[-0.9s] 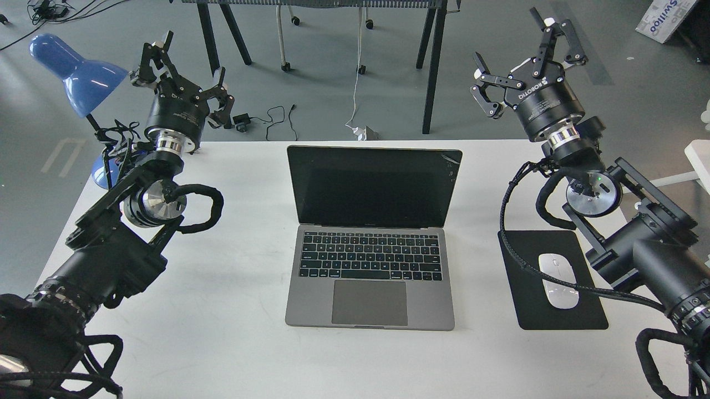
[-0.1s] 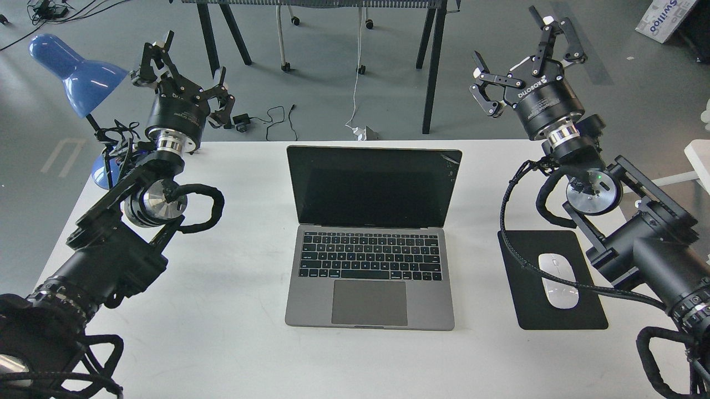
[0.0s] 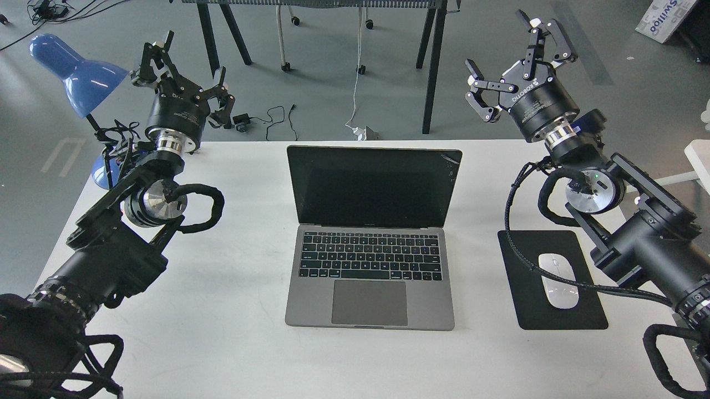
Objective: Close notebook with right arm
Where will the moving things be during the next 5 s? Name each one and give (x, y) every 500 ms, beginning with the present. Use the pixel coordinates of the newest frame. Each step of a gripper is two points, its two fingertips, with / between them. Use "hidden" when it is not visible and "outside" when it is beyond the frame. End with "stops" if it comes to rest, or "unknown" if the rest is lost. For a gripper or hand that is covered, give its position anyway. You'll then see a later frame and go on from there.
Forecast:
grey laptop: (372, 237) (372, 237) (372, 237) (372, 239) (372, 243) (372, 256) (371, 273) stops
robot's right gripper: (518, 12)/(469, 57) (483, 18)/(461, 70) (440, 44)/(443, 89) (399, 86)/(417, 119) (381, 109)/(402, 140) (362, 146)/(384, 174) (351, 204)/(377, 228) (347, 268)/(376, 287) (353, 278)/(382, 297) (342, 180)/(367, 206) (418, 29)/(409, 78)

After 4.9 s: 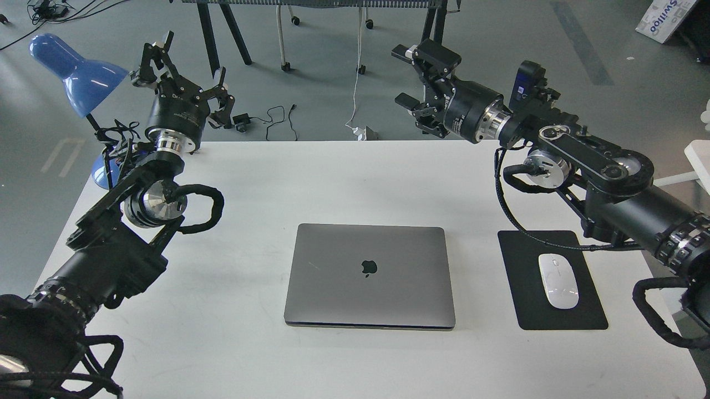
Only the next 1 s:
robot's right gripper: (401, 45)/(400, 91) (513, 8)/(469, 53) (527, 16)/(475, 55)

